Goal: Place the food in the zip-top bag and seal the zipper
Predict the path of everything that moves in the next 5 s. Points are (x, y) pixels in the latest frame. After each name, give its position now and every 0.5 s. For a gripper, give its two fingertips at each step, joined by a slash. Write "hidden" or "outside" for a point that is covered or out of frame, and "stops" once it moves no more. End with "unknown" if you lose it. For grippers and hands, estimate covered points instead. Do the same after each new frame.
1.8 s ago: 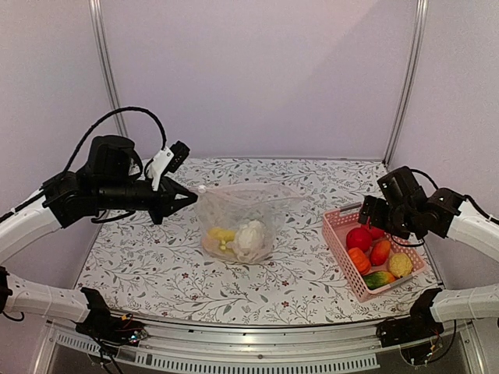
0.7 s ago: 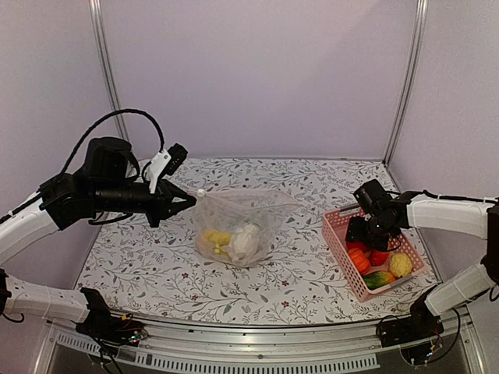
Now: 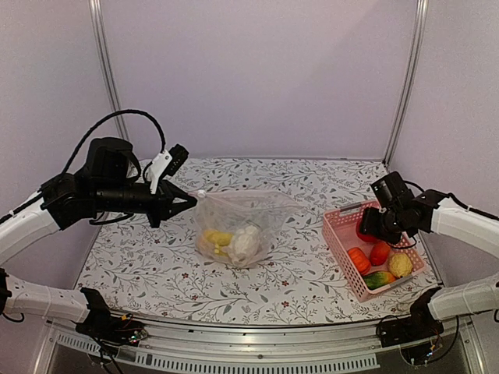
clear zip-top bag: (240, 224) (241, 226) (241, 226) (239, 225) (237, 225) (236, 228) (234, 231) (233, 232) (234, 230) (237, 229) (238, 228)
red round fruit: (369, 229) (344, 195) (282, 198) (267, 199) (258, 203) (245, 213) (240, 220) (235, 231) stops
pale green-white cabbage: (246, 243) (246, 244) (245, 244) (245, 245) (243, 247) (242, 250) (238, 252) stops
pale orange round fruit: (207, 245) (207, 245) (207, 245) (208, 244) (208, 242) (209, 239) (209, 236) stops
robot's right gripper: (361, 226)/(380, 232) (340, 195)/(355, 200) (276, 202)/(289, 201) (264, 200)/(278, 199) (251, 206)/(268, 205) (240, 221)/(258, 217) (232, 225)/(253, 221) (228, 225)/(254, 219) (238, 216)/(266, 210) (313, 178)/(341, 177) (360, 208)/(391, 214)

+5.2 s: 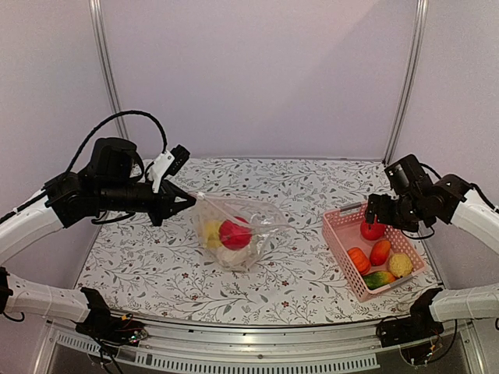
red apple: (373, 228) (373, 228) (373, 228) (373, 227) (374, 225) (372, 212) (341, 198) (281, 209) (266, 217) (253, 213) (237, 226)
robot's right gripper: (366, 213)/(397, 220) (363, 215)/(392, 222) (362, 221)/(389, 227) (363, 225)/(385, 229) (364, 223)/(384, 227) (372, 207)/(392, 213) (335, 198)/(348, 201) (273, 214)/(285, 213) (263, 222)/(276, 221) (250, 214)/(266, 215) (228, 231)/(248, 228)

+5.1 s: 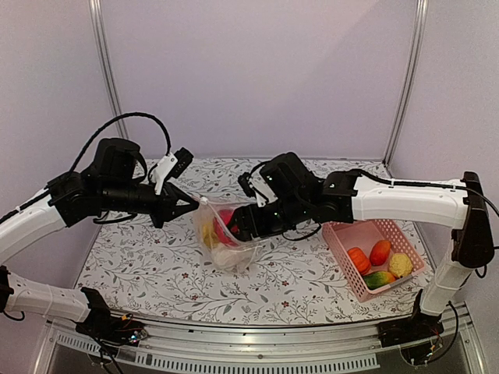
clear zip-top bag: (228, 233) (228, 233) (229, 230) (229, 229) (229, 229) (229, 229) (246, 207) (257, 221) (264, 230) stops
red round fruit: (227, 224) (226, 224) (227, 223) (227, 222) (227, 222) (227, 222) (246, 217) (250, 230) stops
red apple: (234, 229) (225, 236) (221, 233) (221, 233) (221, 233) (221, 233) (225, 227) (230, 240) (234, 242) stops
pale green-white cabbage: (231, 256) (230, 255) (229, 253) (228, 252) (228, 252) (228, 252) (261, 239) (266, 253) (269, 255) stops
yellow banana: (209, 234) (208, 234) (208, 233) (207, 232) (207, 232) (207, 232) (249, 246) (249, 260) hidden hidden hidden
pale orange round fruit: hidden hidden hidden hidden hidden hidden (228, 245) (225, 254) (239, 257) stops
robot's left gripper: (198, 205)/(198, 205) (196, 204)/(196, 204) (190, 197)/(190, 197) (189, 197)/(189, 197) (189, 197)/(189, 197) (190, 197)/(190, 197) (194, 173)/(194, 173) (209, 190)/(209, 190) (219, 200)/(219, 200) (215, 201)/(215, 201) (215, 202)/(215, 202)
robot's right gripper: (226, 233)/(246, 230) (227, 229)/(255, 224) (263, 214)/(286, 210) (275, 236)/(292, 232) (273, 239)/(283, 235) (276, 234)/(276, 234) (298, 181)/(298, 181) (318, 204)/(318, 204) (318, 182)/(338, 170) (252, 194)/(271, 176) (224, 207)/(236, 194)

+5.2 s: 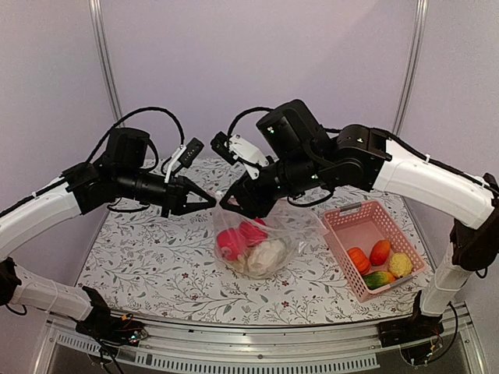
clear zip-top bag: (261, 232) (261, 233) (259, 233) (258, 233) (255, 232) (250, 230) (242, 227) (235, 224) (229, 222) (226, 220) (225, 220)
red round fruit: (253, 232) (253, 232) (253, 232) (253, 231) (252, 231) (249, 229) (244, 230) (239, 227) (234, 226) (231, 224) (230, 224)
red apple: (231, 244) (231, 244) (230, 243) (230, 242) (228, 241) (224, 237) (218, 236) (213, 232) (208, 230) (205, 228) (204, 228)
pale green-white cabbage: (266, 257) (265, 257) (264, 257) (264, 256) (262, 256) (258, 256) (252, 258) (245, 255) (240, 253) (237, 251) (236, 250)
yellow banana: hidden hidden hidden hidden hidden (246, 259) (245, 260) (241, 258) (236, 257) stops
pale orange round fruit: (238, 259) (238, 259) (238, 258) (238, 258) (237, 257) (237, 253) (232, 251) (227, 249) (222, 247) stops
robot's left gripper: (215, 202)/(215, 202) (215, 203)/(215, 203) (214, 200)/(214, 200) (213, 200)/(213, 200) (212, 198)/(212, 198) (206, 192)/(206, 192) (198, 185)/(198, 185) (191, 181)/(191, 181) (185, 177)/(185, 177) stops
robot's right gripper: (221, 206)/(232, 194) (217, 203)/(221, 199) (218, 201)/(219, 199) (223, 202)/(225, 200) (227, 203)/(229, 201) (234, 204)/(236, 203) (245, 207)/(247, 205) (254, 210)/(256, 208) (262, 212)/(264, 210) (268, 212)/(270, 211) (269, 212)/(271, 211)

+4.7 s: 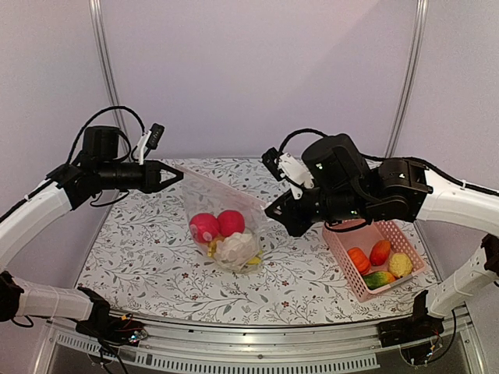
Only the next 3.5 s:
clear zip-top bag: (225, 220) (225, 220) (231, 214) (238, 210) (227, 229) (189, 295) stops
red round fruit: (230, 224) (230, 224) (234, 222) (241, 219) (234, 229) (190, 274) (189, 278) (189, 278)
red apple: (204, 228) (204, 228) (209, 225) (216, 219) (208, 233) (175, 287) (167, 292) (167, 292)
pale green-white cabbage: (236, 250) (236, 250) (240, 247) (244, 244) (240, 254) (218, 284) stops
yellow banana: (233, 255) (233, 255) (237, 252) (242, 250) (239, 255) (222, 258) stops
pale orange round fruit: (219, 245) (219, 245) (214, 243) (217, 238) (220, 248) (202, 249) stops
robot's left gripper: (181, 175)/(181, 175) (181, 175)/(181, 175) (169, 167)/(183, 169) (163, 163)/(180, 164) (160, 162)/(179, 163) (146, 173)/(168, 168) (107, 196)/(129, 184) (96, 208)/(121, 200)
robot's right gripper: (268, 212)/(270, 211) (269, 212)/(271, 211) (277, 202)/(280, 201) (278, 194)/(304, 187) (282, 183)/(317, 175) (305, 176)/(338, 171) (362, 185)/(390, 192) (384, 198)/(411, 203)

